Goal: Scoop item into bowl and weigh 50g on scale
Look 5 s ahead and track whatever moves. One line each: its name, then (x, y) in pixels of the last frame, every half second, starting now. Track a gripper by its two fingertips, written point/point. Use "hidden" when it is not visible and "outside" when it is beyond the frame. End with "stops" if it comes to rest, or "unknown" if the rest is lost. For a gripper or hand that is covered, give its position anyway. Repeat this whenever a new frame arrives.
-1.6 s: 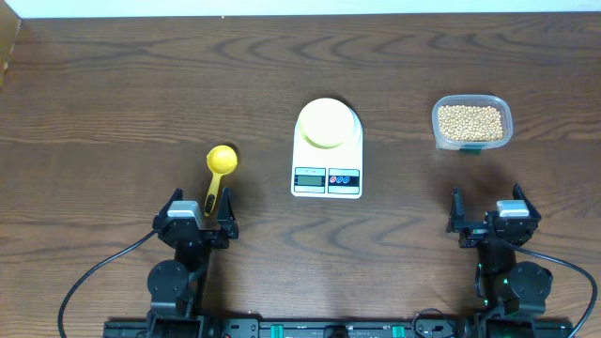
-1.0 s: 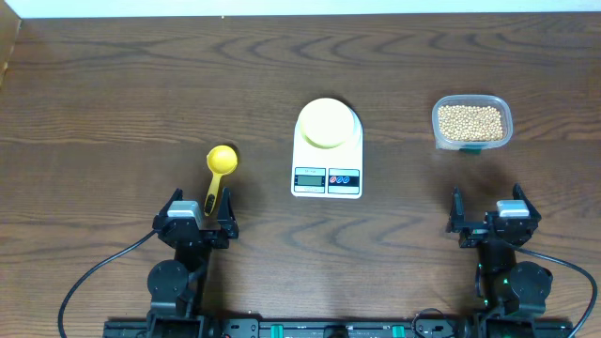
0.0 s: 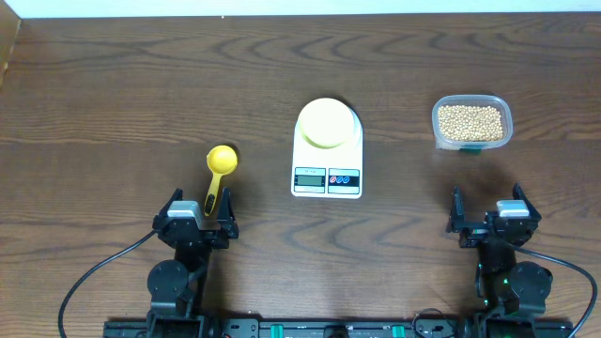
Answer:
robot's left gripper: (182, 190)/(226, 191) (182, 190)/(226, 191) (182, 190)/(226, 191) (182, 190)/(226, 191) (183, 192)/(226, 191) (176, 175)/(221, 173) (173, 172)/(218, 170) (172, 169)/(218, 167) (166, 168)/(212, 164) (163, 161)/(209, 156) (165, 148)/(211, 144)

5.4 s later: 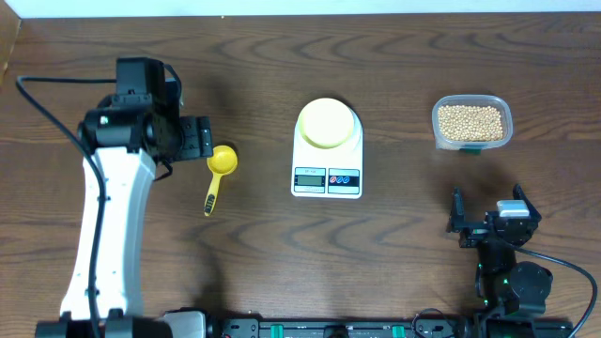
robot's left gripper: (159, 145)/(204, 140) (169, 151)/(211, 149) (174, 156)/(214, 154) (174, 157)/(214, 155) (174, 156)/(214, 153) (174, 156)/(214, 153) (174, 155)/(214, 152) (174, 151)/(214, 149) (176, 160)/(215, 158) stops

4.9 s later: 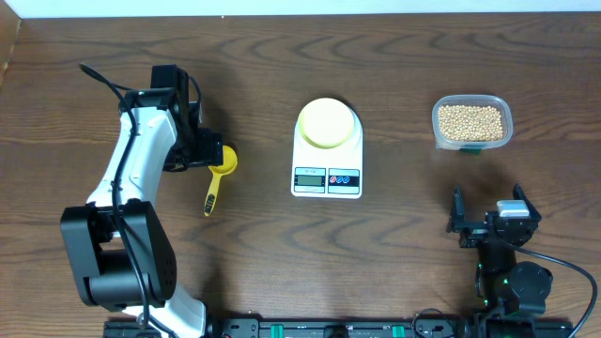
robot's left gripper: (177, 163)/(216, 161) (177, 162)/(216, 160) (180, 163)/(218, 162) (182, 159)/(219, 161) (185, 163)/(221, 164) (184, 157)/(221, 159) (187, 157)/(224, 158) (190, 164)/(225, 165) (190, 168)/(226, 169) (190, 168)/(226, 169) (196, 168)/(221, 169)

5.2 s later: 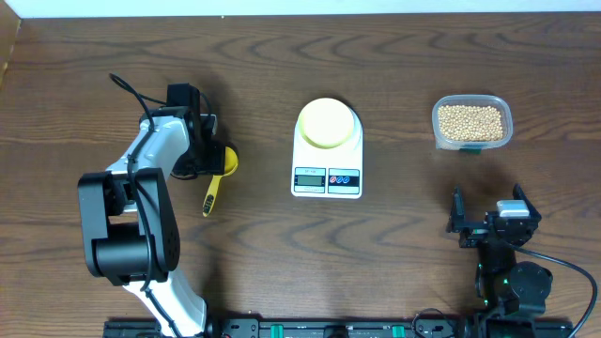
yellow measuring scoop: (219, 174) (217, 175) (214, 175) (211, 171) (209, 165) (207, 158) (212, 150) (220, 141) (227, 133) (228, 127) (228, 126)
robot's left gripper: (197, 168)/(219, 168) (202, 167)/(215, 168) (207, 167)/(211, 167) (208, 167)/(210, 167) (206, 162)/(207, 162) (198, 145)/(200, 145) (202, 142)/(204, 142) (214, 135)/(216, 134) stops

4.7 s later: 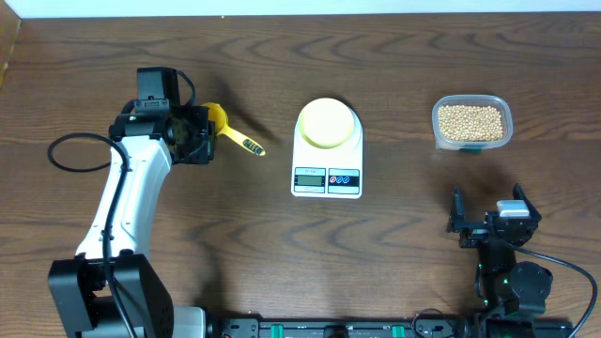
yellow measuring scoop: (228, 126) (228, 126) (228, 127) (233, 124) (237, 122) (237, 122) (238, 122) (241, 122) (255, 121) (269, 120) (296, 118)
robot's left gripper: (214, 135)/(214, 133) (214, 135)/(214, 133) (214, 137)/(214, 136) (221, 137)/(220, 135) (228, 136)/(227, 134) (228, 136)/(228, 134) (229, 136)/(228, 134) (235, 137)/(234, 135) (248, 135)/(247, 133) (263, 133)/(263, 131) (290, 128)/(290, 127)
robot's right gripper: (456, 188)/(511, 186) (456, 188)/(511, 186) (456, 188)/(511, 186) (460, 184)/(514, 184) (468, 169)/(521, 172) (425, 125)/(461, 115) (402, 112)/(422, 114) (369, 112)/(389, 119) (358, 114)/(378, 122) (354, 115)/(374, 123) (350, 117)/(370, 125)

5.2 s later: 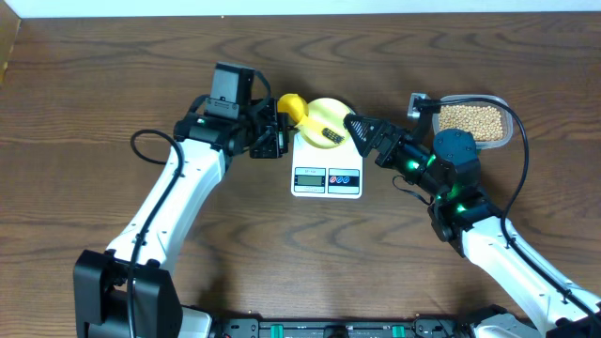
yellow measuring scoop: (307, 117) (319, 119) (325, 121) (329, 123) (333, 125) (336, 127) (340, 124) (354, 117) (391, 90) (397, 82) (407, 76)
robot's left gripper: (299, 127)/(298, 125) (313, 128)/(313, 127) (318, 131)/(318, 129) (324, 134)/(324, 132) (325, 135)/(325, 133) (331, 138)/(330, 136) (331, 147)/(330, 126) (321, 124)/(332, 82) (302, 139)/(334, 123) (264, 165)/(306, 168) (268, 160)/(311, 170)
robot's right gripper: (347, 119)/(367, 126) (345, 121)/(364, 127) (344, 123)/(360, 128) (341, 126)/(355, 130) (346, 126)/(354, 128) (349, 125)/(353, 126) (352, 125)/(352, 125) (367, 115)/(367, 115) (406, 92)/(406, 92) (412, 85)/(412, 85) (421, 81)/(421, 81)

